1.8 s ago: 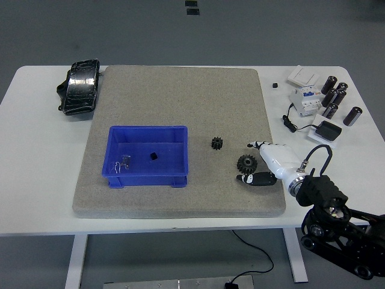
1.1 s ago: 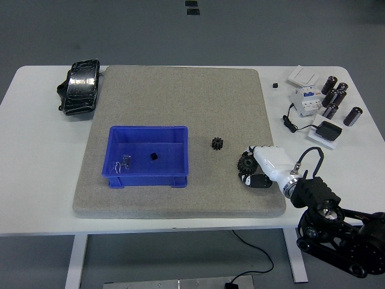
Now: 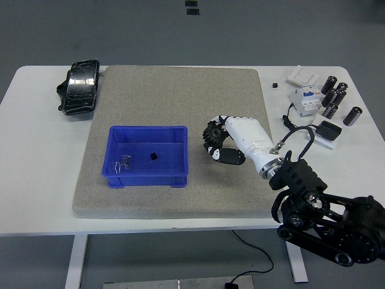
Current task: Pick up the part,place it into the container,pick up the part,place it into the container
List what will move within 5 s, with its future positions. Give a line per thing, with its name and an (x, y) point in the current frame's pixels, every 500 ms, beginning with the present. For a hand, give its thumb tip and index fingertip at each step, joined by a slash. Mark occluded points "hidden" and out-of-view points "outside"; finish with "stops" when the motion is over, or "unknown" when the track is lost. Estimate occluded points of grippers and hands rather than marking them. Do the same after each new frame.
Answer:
large black gear: (214, 134) (184, 142) (174, 157) (186, 173) stops
small black gear: (217, 143) hidden hidden (217, 143) (217, 143) (217, 143) (217, 143) (217, 144) (219, 143) (222, 138) (223, 121)
blue plastic bin: (146, 157) (146, 157) (152, 159) (160, 164) stops
white and black robot hand: (206, 144)/(209, 124) (180, 153)/(178, 131) (163, 156)/(158, 134) (173, 139)/(169, 118) (205, 127)/(204, 106) (212, 146)/(210, 128) (212, 149)/(211, 133) (214, 151)/(213, 139) (217, 149)/(216, 138) (221, 143)/(220, 131) (223, 126)/(221, 114)

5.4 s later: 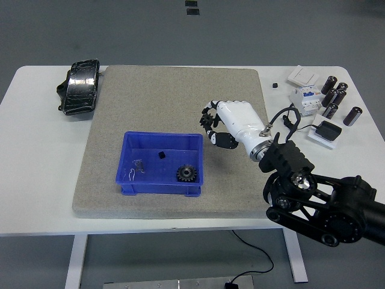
small black gear: (206, 120) (171, 144) (172, 165) (189, 153) stops
white and black robot hand: (206, 126)/(203, 113) (171, 149)/(167, 136) (171, 152)/(164, 130) (171, 152)/(167, 112) (208, 97)/(215, 64) (265, 77)/(271, 57) (319, 98)/(312, 72) (332, 95)/(322, 69) (343, 87)/(332, 61) (356, 80)/(342, 54) (362, 79)/(348, 52)

